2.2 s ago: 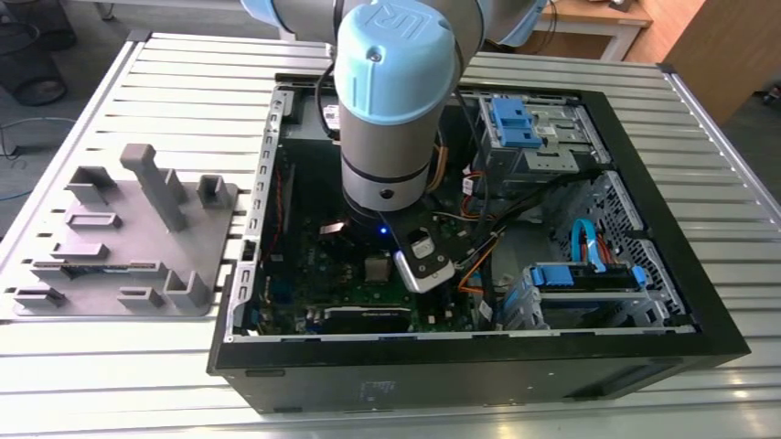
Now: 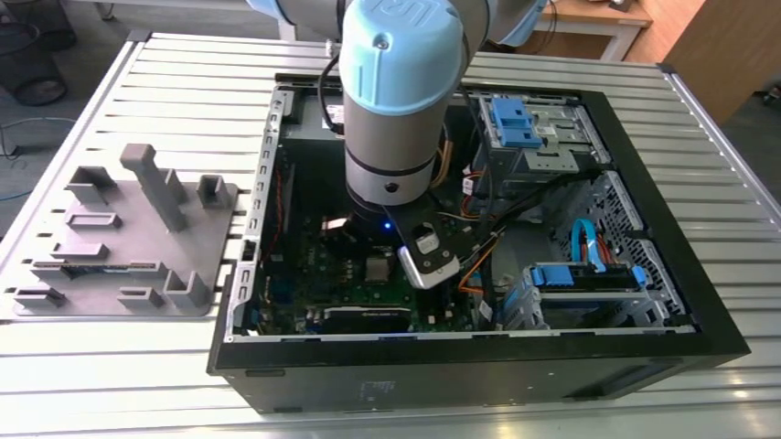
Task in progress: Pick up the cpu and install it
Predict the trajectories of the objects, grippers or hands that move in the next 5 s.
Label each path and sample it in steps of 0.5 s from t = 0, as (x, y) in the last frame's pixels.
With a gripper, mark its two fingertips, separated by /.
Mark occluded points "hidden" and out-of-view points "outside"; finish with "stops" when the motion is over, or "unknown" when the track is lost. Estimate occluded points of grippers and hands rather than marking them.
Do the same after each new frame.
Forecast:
gripper: (404, 287)/(375, 288) (404, 286)/(375, 288) (401, 287)/(378, 288) (391, 287)/(388, 287) stops

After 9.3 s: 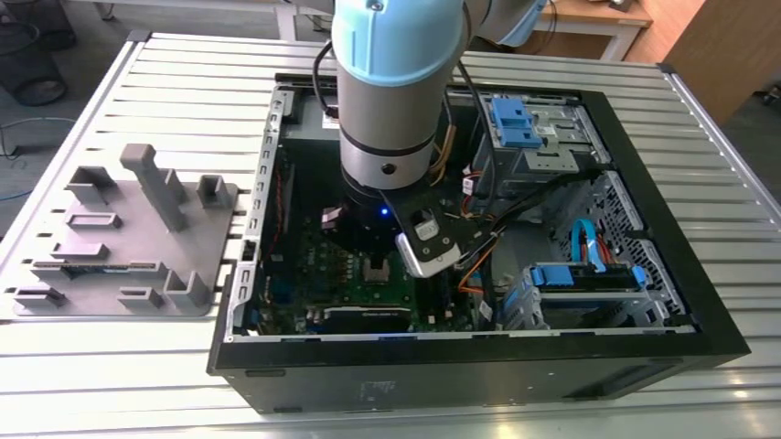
gripper: (387, 279)/(386, 279) (387, 279)/(386, 279) (387, 279)/(386, 279) (387, 278)/(386, 278) (388, 278)/(387, 278) (390, 277)/(390, 277) (393, 273)/(392, 273) (400, 270)/(400, 270) (406, 267)/(405, 267) (409, 262)/(408, 262) (412, 259)/(412, 259)

